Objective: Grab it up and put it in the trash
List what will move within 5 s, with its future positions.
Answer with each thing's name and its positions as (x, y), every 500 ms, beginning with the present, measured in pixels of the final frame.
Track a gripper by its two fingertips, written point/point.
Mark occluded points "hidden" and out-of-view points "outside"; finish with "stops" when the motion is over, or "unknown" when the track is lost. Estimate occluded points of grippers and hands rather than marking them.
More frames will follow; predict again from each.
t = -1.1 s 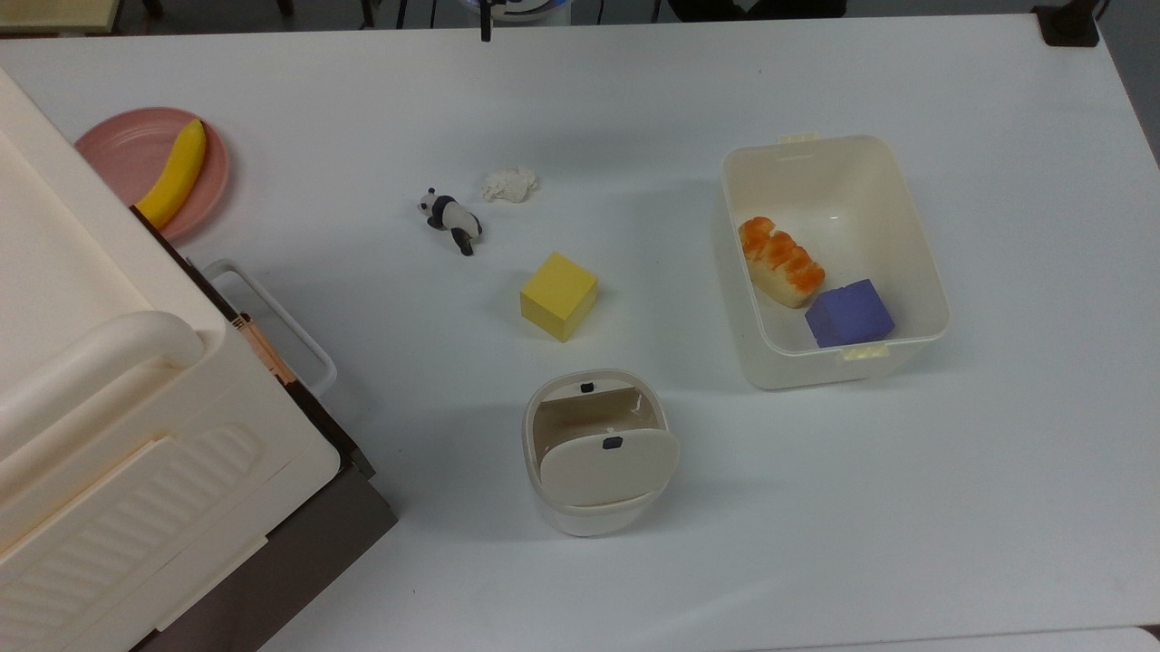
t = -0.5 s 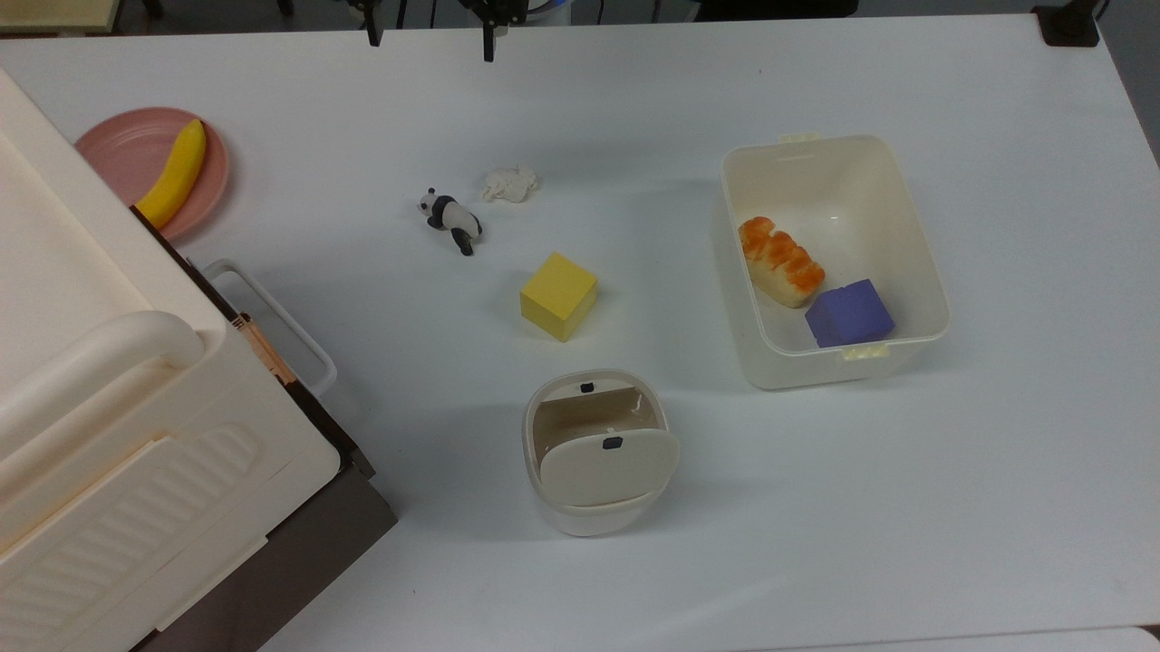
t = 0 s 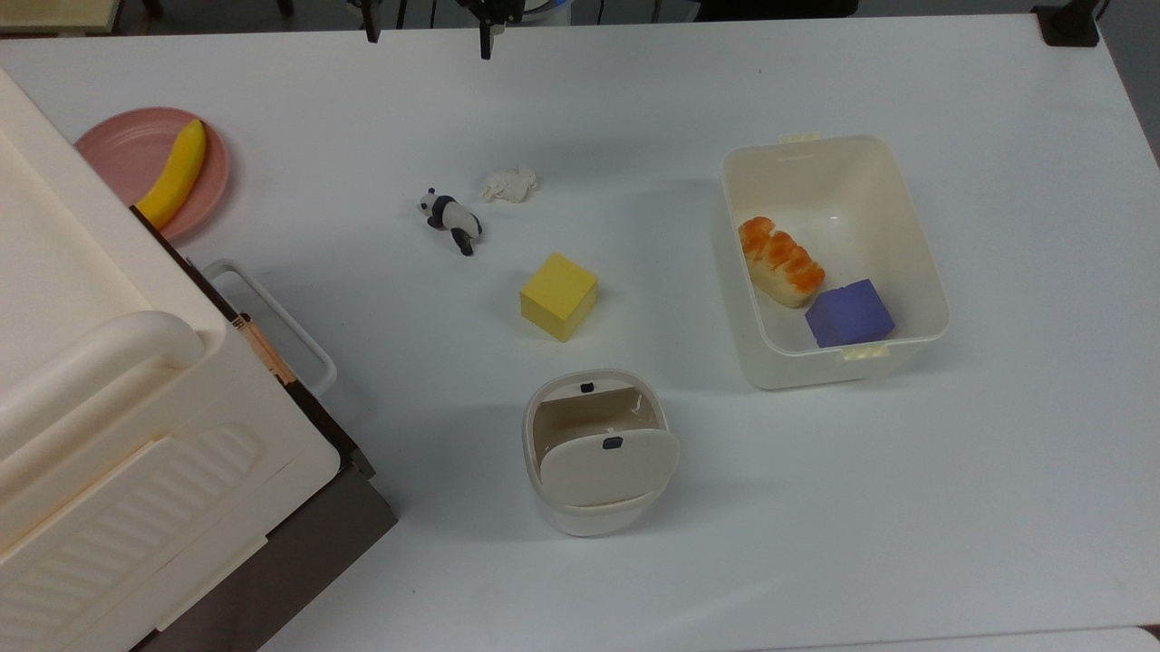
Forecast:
crumpled white paper: (511, 185) (511, 185) (511, 185) (511, 185) (511, 185) (511, 185) (511, 185) (513, 185) (523, 198) (592, 214) (618, 280)
gripper: (379, 36)/(482, 52) (468, 73)/(562, 86) (484, 81)/(570, 94) (485, 109)/(564, 123) (492, 147)/(566, 159) (496, 163)/(567, 175) (489, 168)/(559, 181) (506, 190)/(538, 195) (529, 214)/(536, 215) (602, 241)/(611, 241) (625, 310)/(634, 311)

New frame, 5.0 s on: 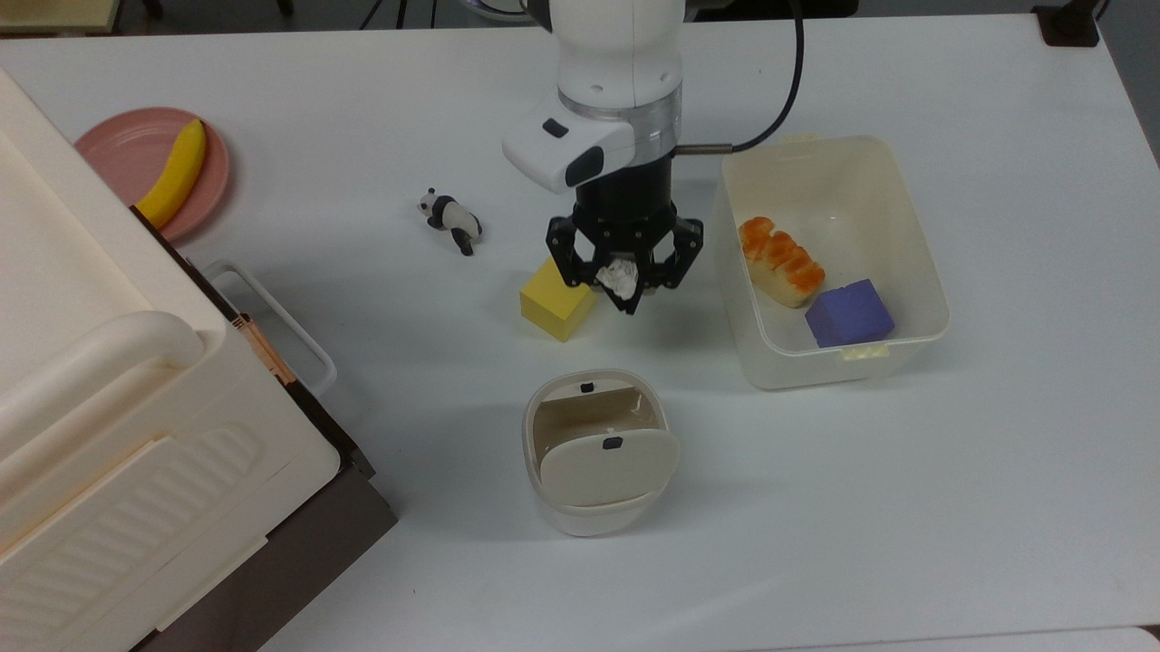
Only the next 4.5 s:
crumpled white paper: (618, 279) (620, 324) (618, 361) (618, 385) hidden hidden hidden hidden hidden hidden
gripper: (625, 309)/(634, 309) (625, 366)/(635, 367) (625, 408)/(635, 408) (608, 431)/(639, 431) (566, 419)/(669, 418) (539, 379)/(645, 381) (479, 143)/(581, 162) (427, 0)/(530, 15) (417, 0)/(518, 14) (426, 9)/(527, 22)

